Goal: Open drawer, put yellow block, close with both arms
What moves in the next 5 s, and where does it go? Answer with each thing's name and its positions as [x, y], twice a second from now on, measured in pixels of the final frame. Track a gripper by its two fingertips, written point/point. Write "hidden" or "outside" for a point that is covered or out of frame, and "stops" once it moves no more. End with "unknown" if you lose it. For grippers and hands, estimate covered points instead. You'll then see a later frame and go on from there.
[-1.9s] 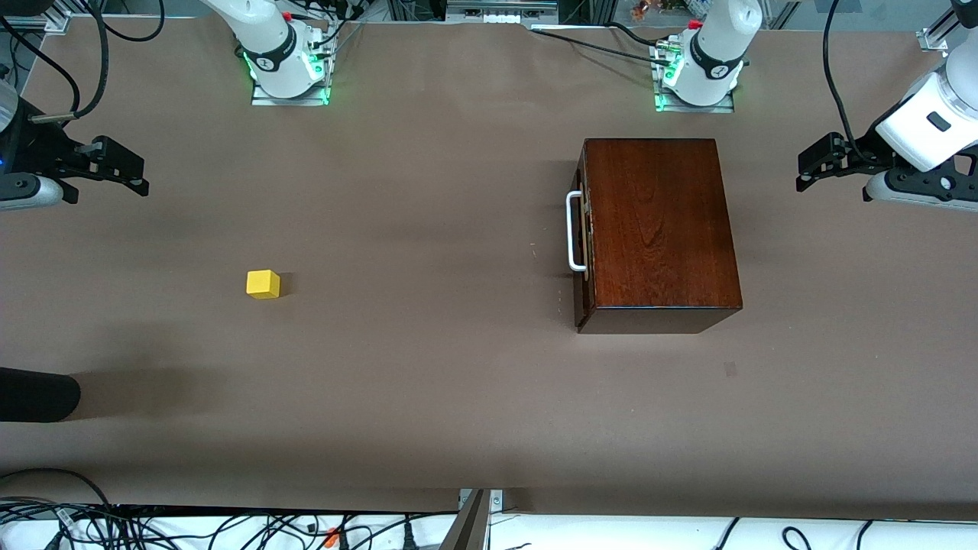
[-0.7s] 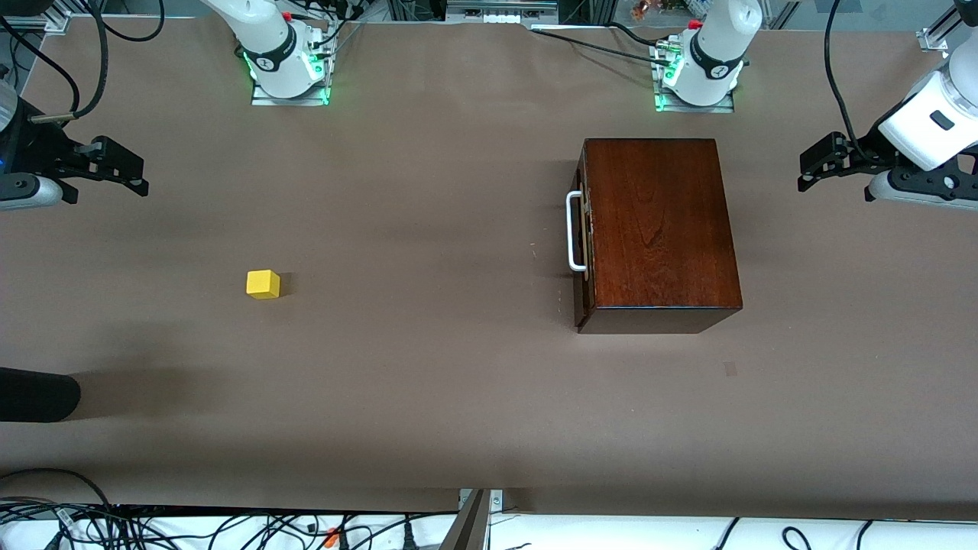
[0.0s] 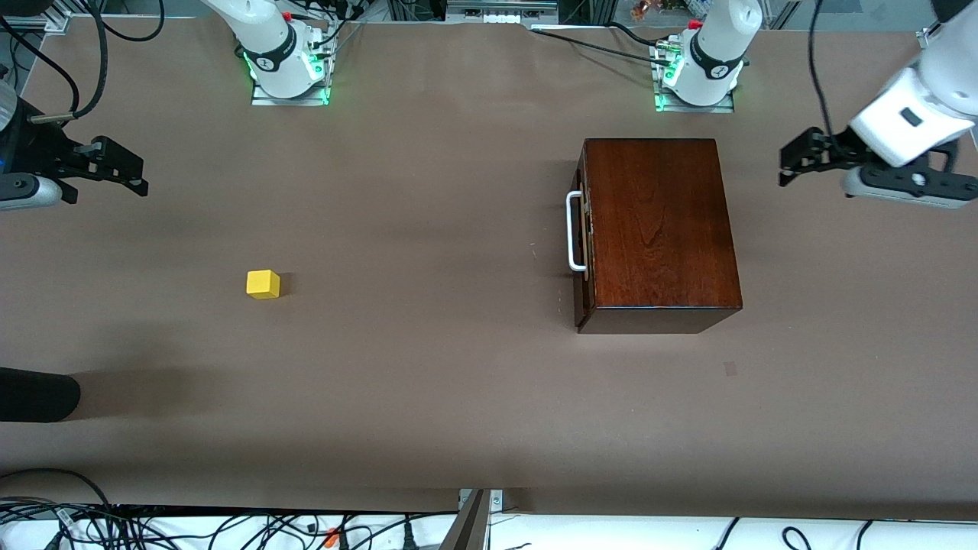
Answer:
robot's left gripper: [781, 180]/[843, 190] [681, 167]/[741, 174] [576, 156]/[632, 157] [530, 167]/[582, 165] [528, 198]/[576, 193] [526, 211]/[572, 208] [531, 219]/[575, 217] [534, 225]/[577, 223] [533, 227]/[575, 226] stops

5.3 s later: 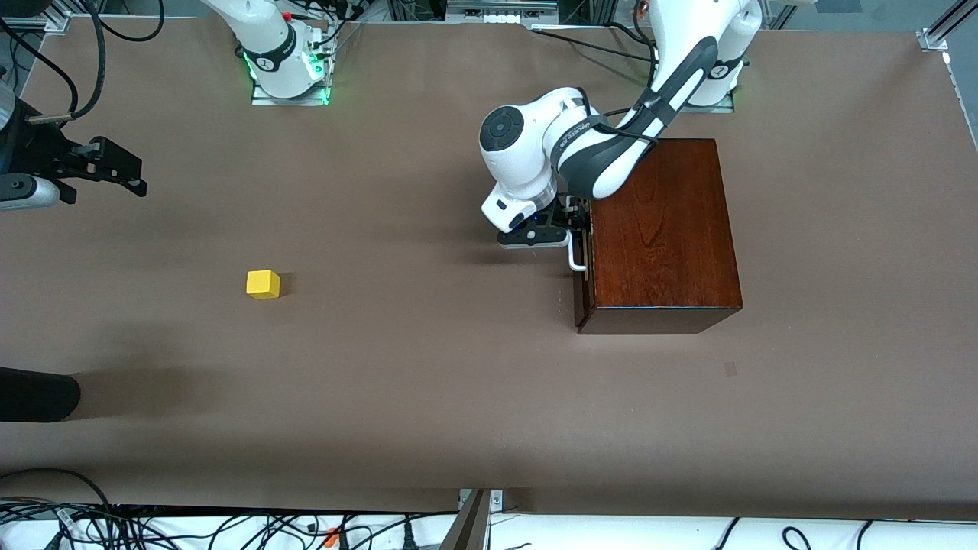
wooden drawer with white handle: [640, 234] [636, 234] [633, 234] [625, 234] [615, 234] [605, 234] [599, 234] [592, 234] [584, 234] [580, 234] [574, 234]
robot's left gripper: [532, 235]/[573, 232] [530, 234]/[572, 232] [526, 234]/[567, 231] [514, 232]/[556, 229] [503, 227]/[544, 224] [489, 227]/[531, 224] [481, 226]/[523, 224] [476, 226]/[518, 224] [470, 225]/[511, 223] [463, 222]/[504, 221] [459, 222]/[500, 220]
robot's right gripper: [77, 198]/[142, 191] [77, 198]/[142, 191] [76, 198]/[141, 191] [73, 197]/[138, 192] [73, 197]/[138, 192] [73, 197]/[138, 192] [73, 197]/[138, 192] [73, 197]/[138, 192] [92, 231]/[153, 226] [106, 247]/[165, 240] [127, 266]/[182, 259]

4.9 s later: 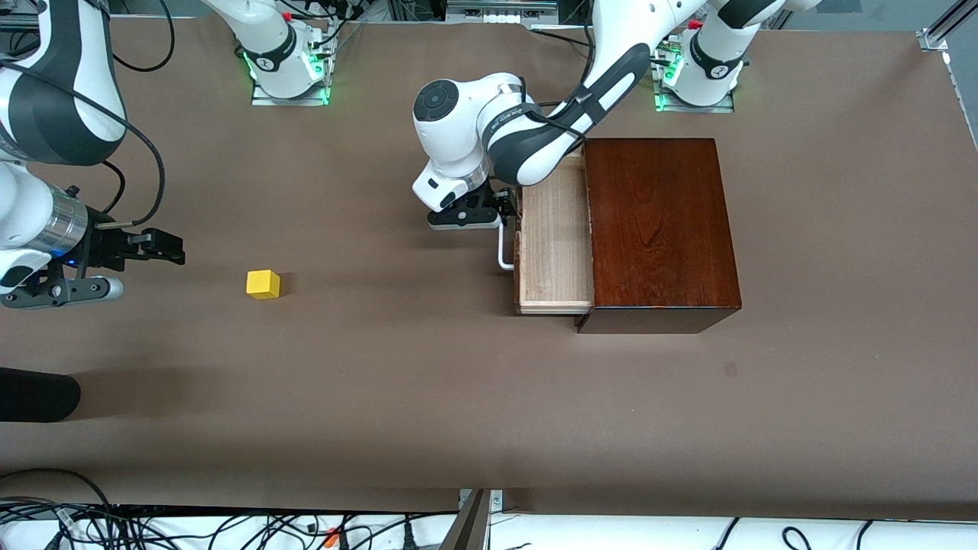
yellow block: [263, 284] [263, 284] [263, 284] [263, 284] [263, 284] [263, 284] [263, 284] [268, 283] [296, 278] [323, 272] [430, 218]
robot's left gripper: [461, 222]/[502, 221] [453, 222]/[495, 220] [449, 219]/[492, 216] [511, 192]/[563, 193] [633, 171]/[693, 174] [701, 189]/[761, 193] [781, 183]/[841, 189] [788, 190]/[848, 196] [796, 193]/[859, 197] stops
robot's right gripper: [124, 264]/[180, 259] [150, 274]/[200, 266] [188, 285]/[233, 277] [223, 291]/[264, 283] [231, 288]/[271, 281] [238, 290]/[275, 284] [246, 289]/[271, 285] [246, 292]/[269, 288] [263, 301]/[288, 293] [313, 287]/[339, 272] [418, 242]/[440, 220]

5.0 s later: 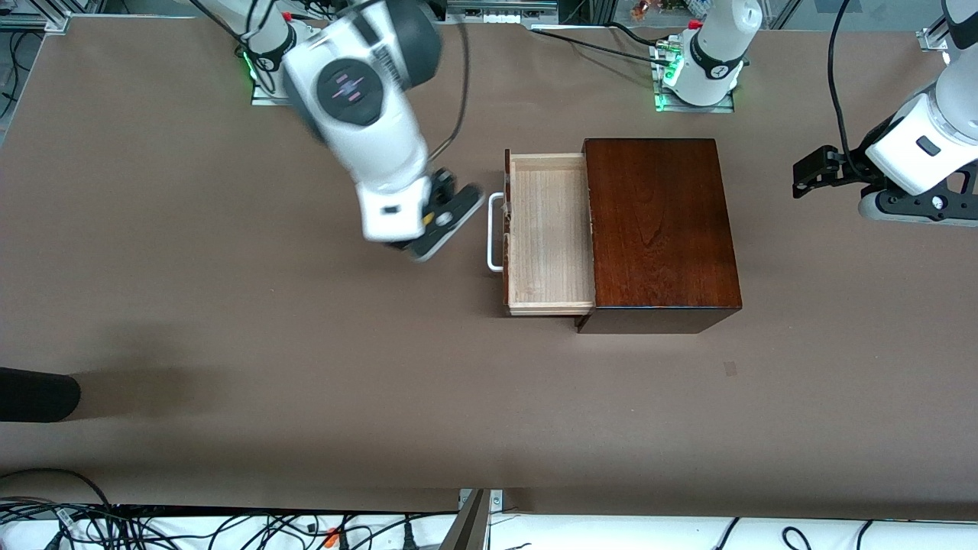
yellow block: [429, 218] [493, 211] [518, 201] [533, 202] [537, 211] stops
robot's right gripper: [418, 242]/[440, 221] [482, 221]/[495, 196] [515, 209]/[521, 183] [538, 215]/[542, 191] [541, 219]/[543, 196] [537, 223]/[538, 200] [532, 225]/[533, 203] [533, 225]/[534, 198] [534, 227]/[535, 188] [521, 195]/[526, 151] [448, 185]/[476, 138]

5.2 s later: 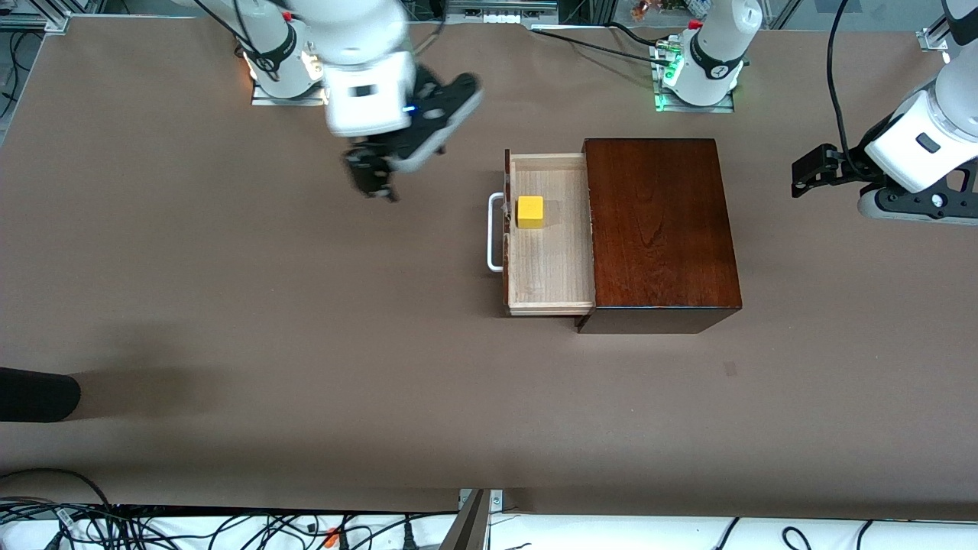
robot's left gripper: [795, 191]/[859, 196] [795, 190]/[859, 196] [779, 188]/[843, 196] [706, 168]/[767, 186] [586, 117]/[635, 151] [510, 117]/[533, 163] [466, 153]/[473, 194] [477, 185]/[473, 224] [486, 197]/[482, 236] [495, 203]/[492, 242] [501, 205]/[499, 244]
robot's right gripper: [391, 197]/[435, 154] [249, 187]/[312, 153] [135, 185]/[200, 161] [104, 197]/[164, 182] [114, 195]/[173, 186] [111, 193]/[171, 185] [91, 193]/[154, 186] [93, 194]/[156, 186] [111, 191]/[173, 182] stops

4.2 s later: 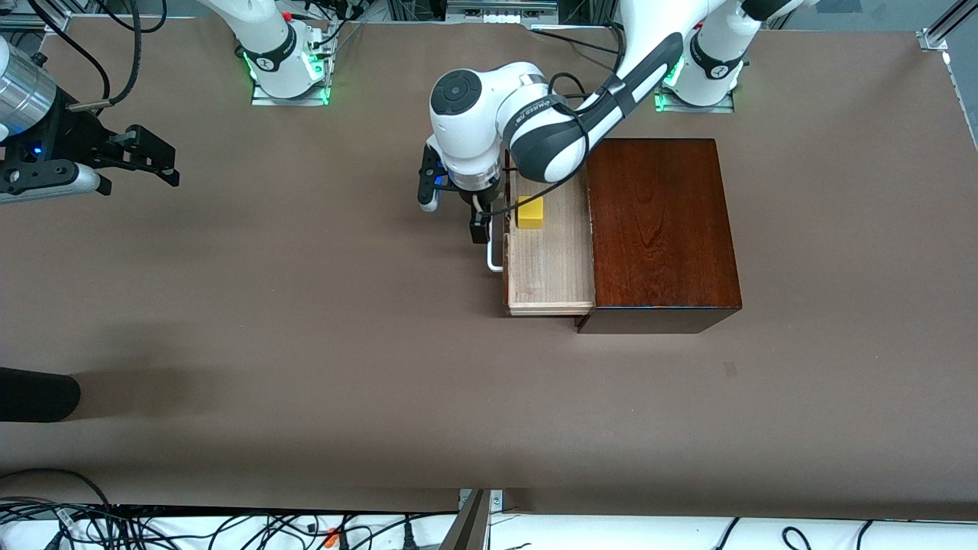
yellow block: [530, 211] [535, 211] [539, 212] [547, 212] [568, 212] [581, 212] hidden hidden hidden hidden hidden
wooden drawer with white handle: [565, 234] [570, 234] [575, 235] [584, 235] [607, 235] [624, 235] [633, 234] stops
robot's left gripper: [488, 199]/[485, 238] [499, 204]/[497, 243] [502, 205]/[501, 245] [516, 207]/[516, 246] [549, 227]/[551, 268] [556, 227]/[559, 269] [576, 226]/[581, 268] [578, 227]/[585, 268] [527, 211]/[556, 242] [560, 185]/[612, 202] [676, 186]/[741, 189]

